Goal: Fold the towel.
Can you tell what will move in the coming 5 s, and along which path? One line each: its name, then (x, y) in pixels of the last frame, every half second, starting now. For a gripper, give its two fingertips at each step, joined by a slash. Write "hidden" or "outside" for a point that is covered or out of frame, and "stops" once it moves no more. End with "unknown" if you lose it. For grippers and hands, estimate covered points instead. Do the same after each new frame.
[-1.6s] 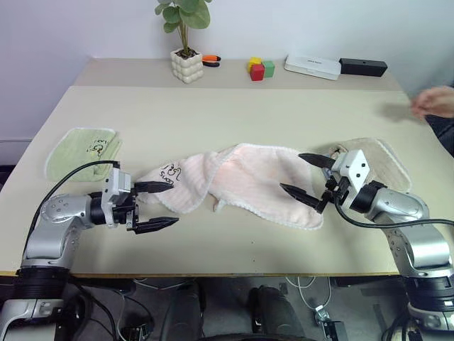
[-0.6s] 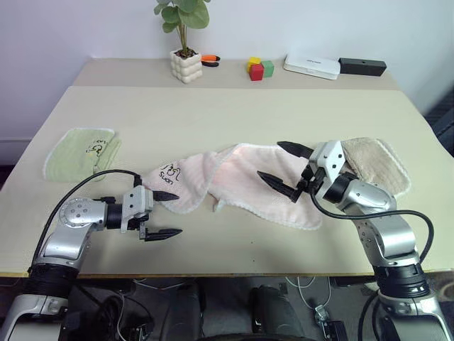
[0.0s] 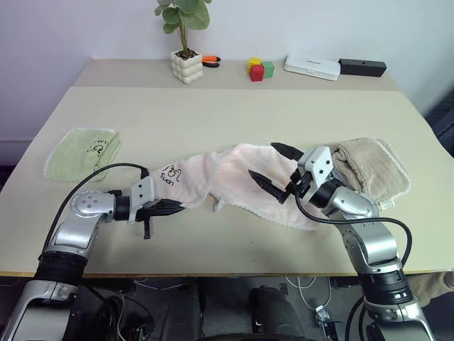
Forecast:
pink towel: (238, 183) (235, 183) (232, 184) (232, 185) (232, 185) (226, 179) (211, 146) (196, 86) (205, 162) (210, 193) (215, 185)
left gripper: (182, 203)/(185, 208) (157, 204)/(162, 209) (138, 206)/(143, 211) (141, 215)/(145, 220) (139, 210)/(144, 215) (128, 160)/(133, 163) (117, 100)/(123, 102) (95, 60)/(101, 63) (106, 170)/(111, 175) (99, 199)/(103, 204) (108, 176)/(113, 181)
right gripper: (270, 143)/(248, 170) (292, 134)/(268, 156) (305, 129)/(282, 146) (289, 137)/(276, 148) (281, 145)/(278, 147) (287, 134)/(284, 137) (286, 108)/(282, 111) (298, 78)/(294, 82) (292, 166)/(290, 170) (307, 215)/(305, 220) (303, 177)/(301, 181)

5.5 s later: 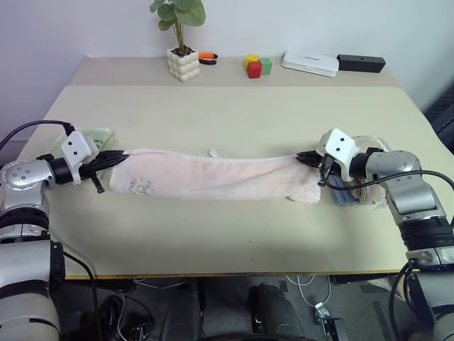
left gripper: (125, 151)/(130, 155) (126, 155)/(132, 164) (145, 151)/(153, 161) (168, 149)/(172, 150) (160, 153)/(163, 150) (146, 149)/(156, 152) (156, 140)/(172, 157) (165, 143)/(173, 170) stops
right gripper: (297, 153)/(295, 158) (293, 160)/(291, 167) (282, 161)/(277, 172) (269, 161)/(265, 165) (281, 161)/(277, 163) (294, 162)/(285, 164) (302, 180)/(289, 179) (304, 207)/(300, 202) (301, 202)/(297, 195) (304, 190)/(302, 186) (306, 165)/(304, 162)

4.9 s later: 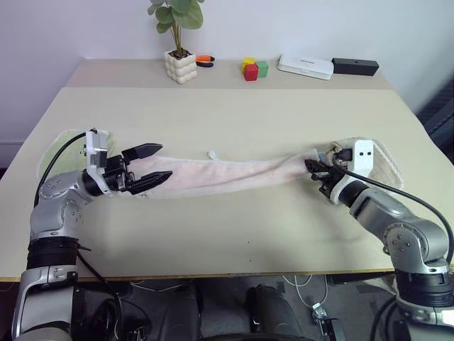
pink towel: (211, 175) (209, 178) (196, 177) (184, 176) stops
left gripper: (163, 146)/(173, 172) (162, 145)/(172, 171) (152, 153)/(161, 178) (152, 160)/(161, 186) (149, 163)/(160, 188) (159, 156)/(169, 180) (170, 149)/(182, 173) (170, 154)/(182, 176) (170, 158)/(182, 180) (162, 167)/(172, 185) (146, 174)/(154, 183)
right gripper: (307, 163)/(305, 160) (301, 171)/(298, 173) (256, 161)/(251, 166) (211, 171)/(206, 178) (198, 183)/(194, 190) (209, 162)/(202, 170) (215, 152)/(211, 157) (215, 151)/(205, 162) (215, 150)/(198, 167) (221, 142)/(201, 164) (229, 143)/(212, 169)

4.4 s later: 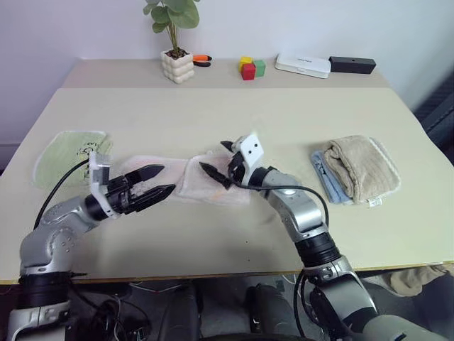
pink towel: (182, 179) (183, 179) (184, 179) (185, 179) (203, 177) (220, 176) (226, 177) (227, 178) (227, 179) (225, 181) (223, 181)
left gripper: (165, 166)/(176, 185) (149, 172)/(157, 183) (134, 178)/(139, 181) (123, 182)/(125, 179) (178, 180)/(180, 177) (232, 179)/(234, 176) (246, 185)/(257, 189) (242, 177)/(254, 181) (225, 152)/(232, 151) (216, 147)/(224, 146) (203, 142)/(219, 142)
right gripper: (220, 142)/(199, 163) (228, 143)/(209, 168) (236, 144)/(220, 173) (243, 144)/(229, 176) (269, 146)/(254, 178) (295, 149)/(278, 179) (301, 146)/(283, 176) (289, 142)/(273, 166) (260, 151)/(253, 159) (254, 155)/(246, 159) (277, 139)/(257, 147)

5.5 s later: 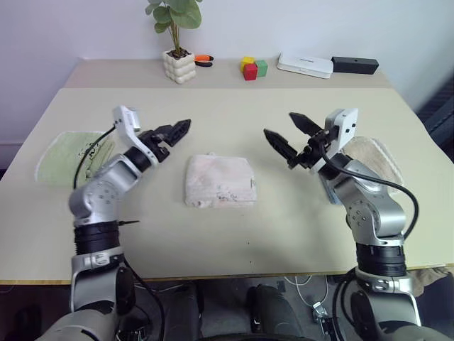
pink towel: (221, 182) (222, 182) (221, 178) (212, 162) (203, 147) (151, 126) (88, 110) (52, 126) (62, 155) stops
left gripper: (172, 126)/(191, 119) (178, 177)/(187, 163) (199, 182)/(201, 169) (193, 167)/(194, 158) (186, 152)/(187, 146) (138, 130)/(138, 125) (77, 114)/(77, 107) (43, 131)/(42, 124) (56, 178)/(53, 170) (61, 189)/(54, 176) (96, 203)/(92, 193)
right gripper: (289, 113)/(264, 129) (271, 136)/(252, 163) (272, 135)/(253, 162) (274, 141)/(256, 170) (276, 147)/(260, 178) (273, 148)/(259, 178) (270, 148)/(258, 178) stops

